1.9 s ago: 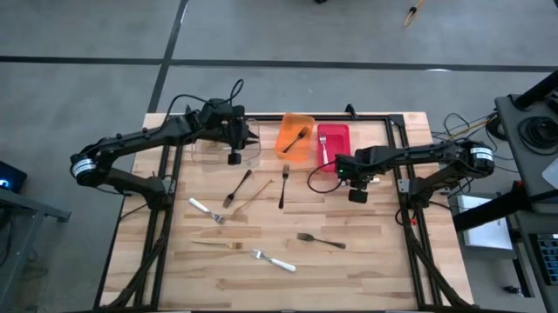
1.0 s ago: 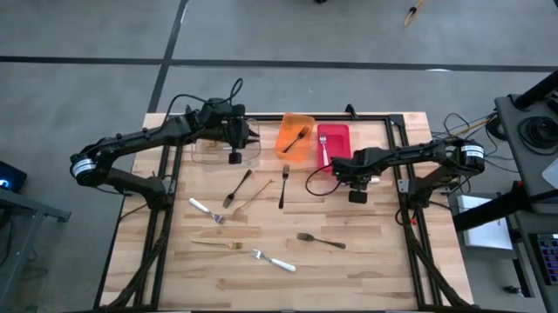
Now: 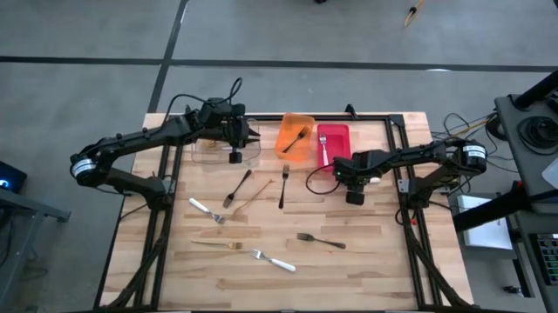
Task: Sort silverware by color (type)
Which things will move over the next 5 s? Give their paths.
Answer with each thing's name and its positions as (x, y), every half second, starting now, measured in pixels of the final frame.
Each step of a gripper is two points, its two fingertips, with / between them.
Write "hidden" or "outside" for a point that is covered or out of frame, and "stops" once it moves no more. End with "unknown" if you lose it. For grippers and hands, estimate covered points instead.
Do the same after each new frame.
white-handled fork: (359, 182) (359, 185) (343, 186) (323, 173) (322, 158) (330, 150) stops
robot's right gripper: (351, 188)/(352, 184) (351, 188)/(351, 187) (338, 190)/(338, 190) (312, 165)/(312, 165) (320, 148)/(320, 148) (331, 138)/(332, 138) stops

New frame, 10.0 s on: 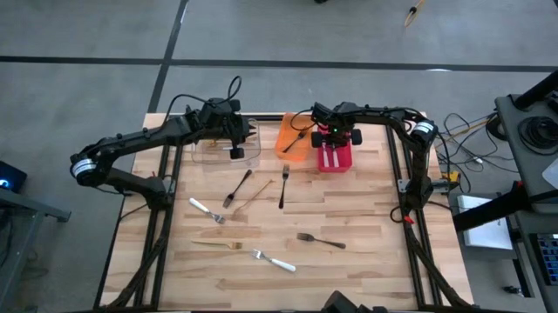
robot's left gripper: (255, 129)/(256, 132) (255, 129)/(256, 132) (252, 135)/(252, 138) (252, 154)/(252, 157) (243, 174)/(244, 176) (244, 191)/(244, 193) (247, 198)/(248, 200) (247, 204)/(248, 206) stops
robot's right gripper: (332, 147)/(334, 147) (330, 143)/(335, 142) (325, 133)/(329, 131) (313, 145)/(315, 141) (291, 175)/(291, 172) (284, 182)/(284, 180) (294, 173)/(294, 170) (302, 169)/(303, 167) stops

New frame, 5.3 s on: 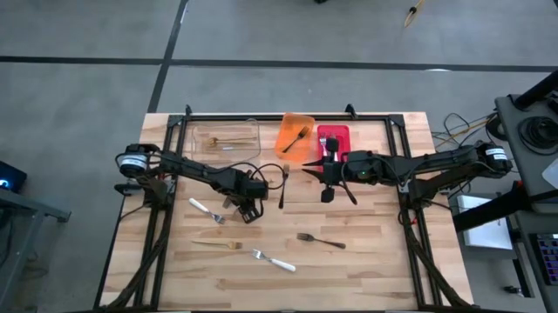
gold fork: (252, 197) (252, 197) (252, 197) (251, 196) (249, 196) (246, 194) (239, 185) (227, 161) (216, 139) stops
robot's left gripper: (246, 201)/(248, 206) (246, 203)/(247, 206) (246, 205)/(247, 205) (245, 207)/(245, 207) (244, 205)/(244, 205) (239, 202)/(239, 202) (238, 193)/(238, 193) (232, 168)/(232, 168) (219, 142)/(219, 142) stops

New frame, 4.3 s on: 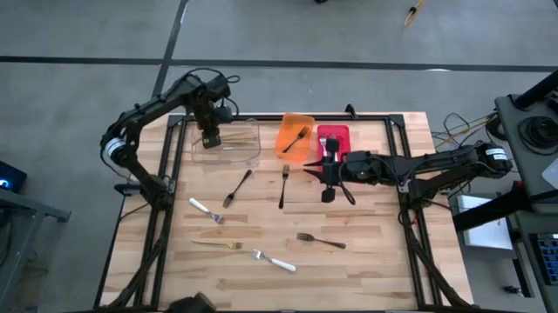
gold fork: (212, 135) (213, 137) (214, 139) (215, 141) (218, 141) (218, 143) (218, 147) (218, 150) (220, 149) stops
robot's left gripper: (215, 140)/(215, 140) (216, 143)/(216, 143) (218, 147)/(218, 147) (220, 149)/(220, 149) (221, 149)/(221, 149) (222, 150)/(222, 150) (220, 153)/(220, 153) (219, 157)/(219, 157) (221, 156)/(221, 156) stops

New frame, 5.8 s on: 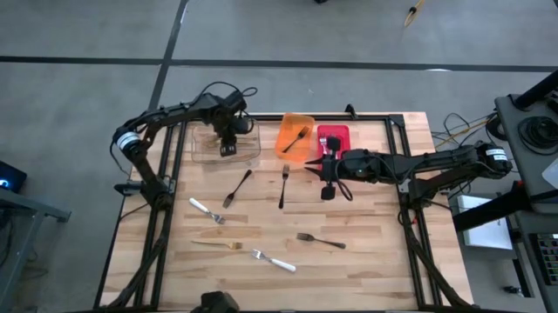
robot's left gripper: (234, 144)/(234, 145) (234, 154)/(234, 155) (231, 157)/(231, 158) (231, 156)/(231, 159) (231, 155)/(231, 160) (230, 157)/(230, 163) (231, 154)/(231, 159) (221, 155)/(221, 161) (214, 153)/(215, 158) stops

